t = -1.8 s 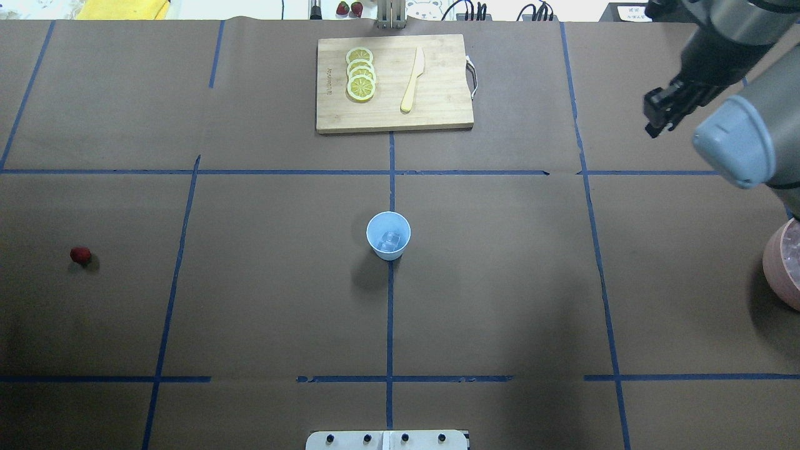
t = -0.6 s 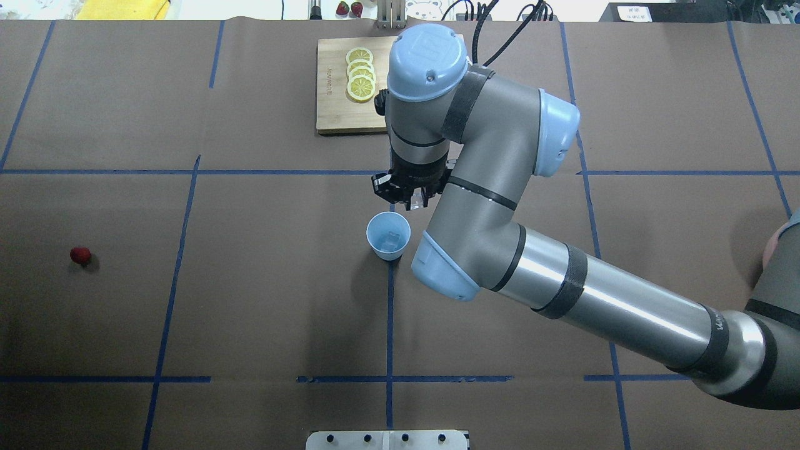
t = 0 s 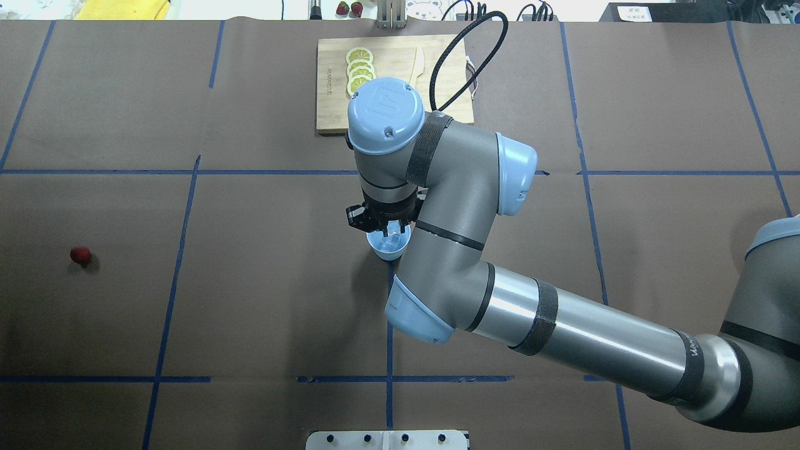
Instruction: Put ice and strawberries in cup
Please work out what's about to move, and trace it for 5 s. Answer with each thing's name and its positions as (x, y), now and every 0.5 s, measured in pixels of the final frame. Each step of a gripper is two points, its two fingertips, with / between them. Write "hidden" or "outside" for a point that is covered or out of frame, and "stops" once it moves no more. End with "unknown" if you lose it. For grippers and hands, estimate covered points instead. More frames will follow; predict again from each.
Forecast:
robot's left gripper: outside outside outside outside outside outside/(44, 202) (38, 241)/(86, 235) (46, 256)/(95, 250) (50, 257)/(97, 251) (61, 254)/(104, 249) (62, 255)/(101, 250)
robot's right gripper: (386, 230)/(400, 227) (382, 230)/(397, 226) (368, 229)/(408, 220) (389, 191)/(441, 184) (492, 158)/(543, 151) (637, 119)/(684, 104) (730, 118)/(773, 100) (751, 121)/(795, 105) stops

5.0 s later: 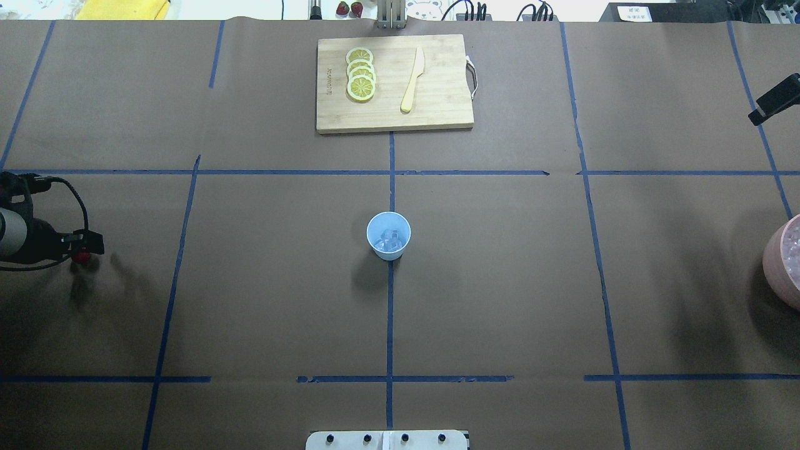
red strawberry: (80, 255) (82, 256) (84, 251) (104, 217) (185, 204) (266, 193) (314, 199) (354, 206) (374, 217) (380, 226) (382, 234)
robot's left gripper: (62, 255)/(101, 250) (65, 255)/(96, 251) (75, 252)/(91, 249) (94, 218)/(112, 214) (178, 190)/(197, 185) (255, 194)/(274, 189) (304, 200)/(322, 196) (351, 210)/(369, 206) (367, 223)/(384, 219) (371, 231)/(388, 228) (371, 232)/(395, 227)
robot's right gripper: (753, 122)/(798, 106) (753, 121)/(798, 106) (754, 122)/(798, 107) (778, 127)/outside outside outside outside stops

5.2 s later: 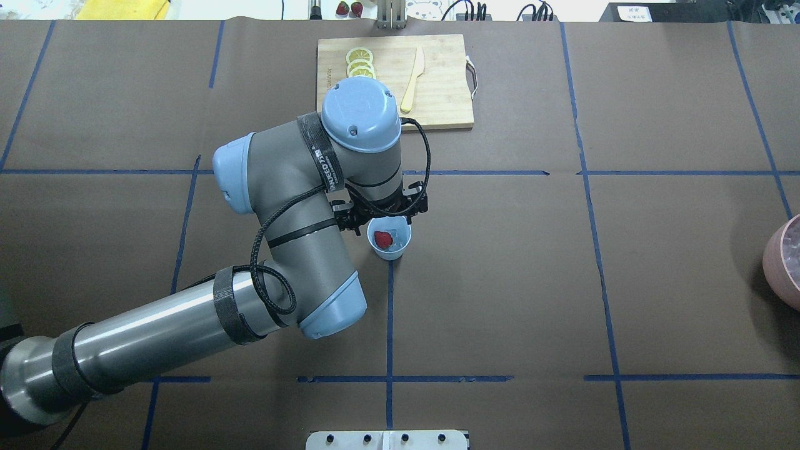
robot's left gripper: (363, 232)/(402, 224) (347, 220)/(397, 210) (276, 190)/(330, 187) (156, 147)/(215, 154) (36, 118)/(93, 130) outside outside outside outside outside outside

